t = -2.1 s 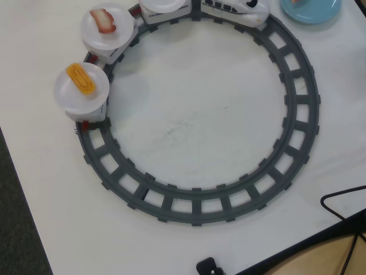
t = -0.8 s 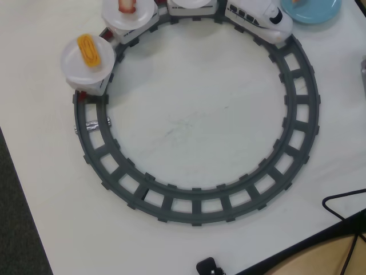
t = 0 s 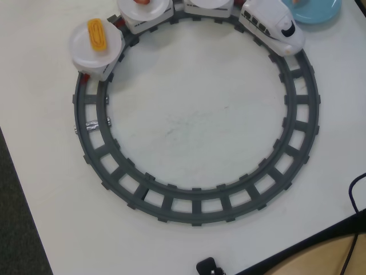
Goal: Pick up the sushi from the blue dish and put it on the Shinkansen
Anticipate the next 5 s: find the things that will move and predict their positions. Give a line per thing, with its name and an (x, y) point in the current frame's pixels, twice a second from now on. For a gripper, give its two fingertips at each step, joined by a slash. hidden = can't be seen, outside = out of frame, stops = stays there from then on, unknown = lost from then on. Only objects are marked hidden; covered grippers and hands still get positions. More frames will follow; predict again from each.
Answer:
white toy Shinkansen train: (176, 19) (184, 17) (193, 15) (202, 15) (211, 17) (220, 18) (229, 21) (238, 25) (245, 30) (253, 36) (259, 42)
yellow egg sushi: (97, 35) (104, 25) (112, 17) (120, 10) (129, 3) (137, 0) (146, 0) (157, 0) hidden hidden hidden
red and white octopus sushi: (142, 0) hidden hidden hidden hidden hidden hidden hidden hidden hidden (252, 0)

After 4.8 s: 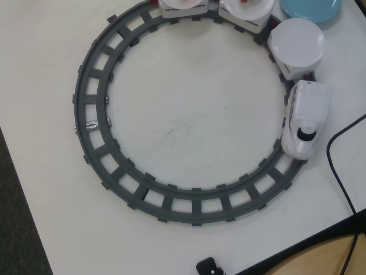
salmon sushi: hidden hidden hidden (347, 81) (332, 89) (310, 101) (305, 105) (298, 112) (294, 121) (290, 131) (285, 140)
white toy Shinkansen train: (257, 40) (263, 47) (268, 54) (272, 63) (276, 71) (278, 79) (279, 87) (280, 97) (280, 105) (279, 114) (277, 123)
yellow egg sushi: hidden hidden hidden hidden hidden hidden (248, 1) (261, 1) (270, 6) (279, 13) (287, 22)
red and white octopus sushi: (248, 0) (261, 1) (272, 4) (281, 11) (288, 19) (295, 27) (301, 35) (306, 44) (311, 54) (315, 65) (317, 77)
white robot gripper: outside outside outside (347, 72)/(350, 87) (330, 78)/(335, 93) (306, 86)/(314, 102) (305, 90)/(311, 105) (303, 95)/(308, 110) (307, 99)/(310, 115) (342, 48)/(337, 70) outside

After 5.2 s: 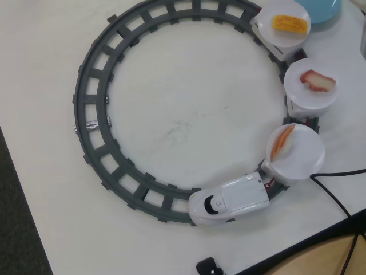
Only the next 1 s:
salmon sushi: (283, 143) (277, 152) (269, 160)
white toy Shinkansen train: (276, 125) (272, 134) (268, 142)
yellow egg sushi: (290, 25) (297, 34) (303, 44)
red and white octopus sushi: (318, 81) (319, 94) (318, 107)

